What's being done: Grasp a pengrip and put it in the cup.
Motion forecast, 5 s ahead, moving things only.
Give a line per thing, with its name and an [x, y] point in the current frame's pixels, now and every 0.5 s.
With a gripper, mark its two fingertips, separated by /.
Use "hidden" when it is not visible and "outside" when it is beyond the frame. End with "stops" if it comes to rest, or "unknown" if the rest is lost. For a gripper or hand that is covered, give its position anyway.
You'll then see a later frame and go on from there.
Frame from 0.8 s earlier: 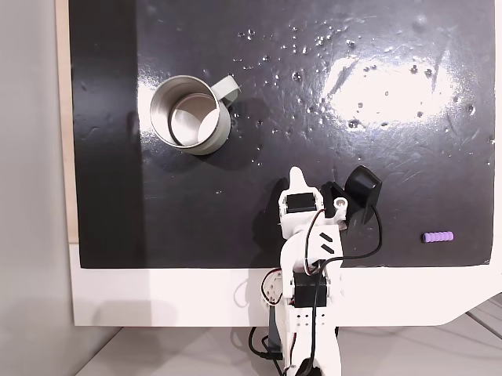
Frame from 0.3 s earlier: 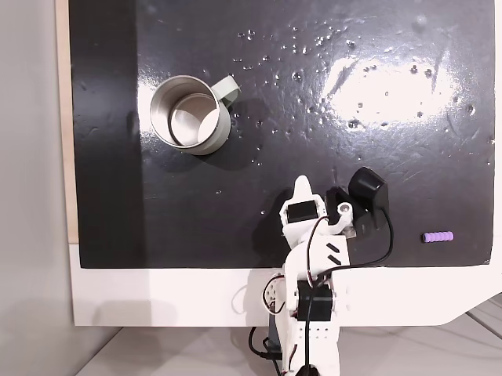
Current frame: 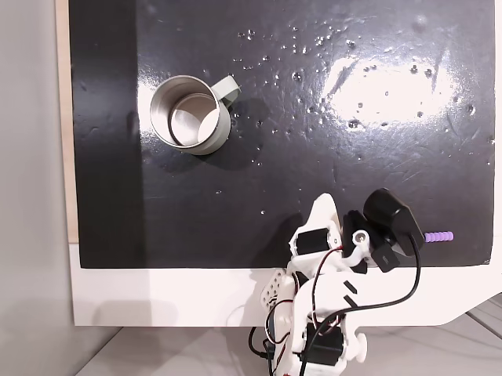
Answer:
purple pen grip: [438, 237] [438, 237] [438, 237] [438, 237] [438, 237] [438, 237] [438, 237] [438, 237] [438, 237] [441, 253] [437, 255]
gripper: [332, 197]/[332, 197] [356, 233]/[356, 233] [404, 235]/[404, 235] [469, 252]/[469, 252] [484, 260]/[484, 260] [476, 268]/[468, 239] [462, 255]/[453, 229] [447, 243]/[440, 217] [437, 253]/[430, 228] [443, 256]/[441, 247] [438, 254]/[438, 253]

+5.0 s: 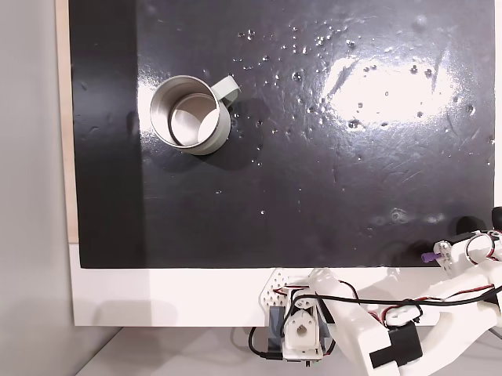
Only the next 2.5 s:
purple pen grip: [437, 255] [440, 233] hidden hidden hidden hidden
gripper: [438, 254]/[438, 253] [445, 232]/[444, 231] [398, 164]/[398, 163] [291, 125]/[291, 124] [222, 99]/[222, 98] [185, 109]/[185, 108]

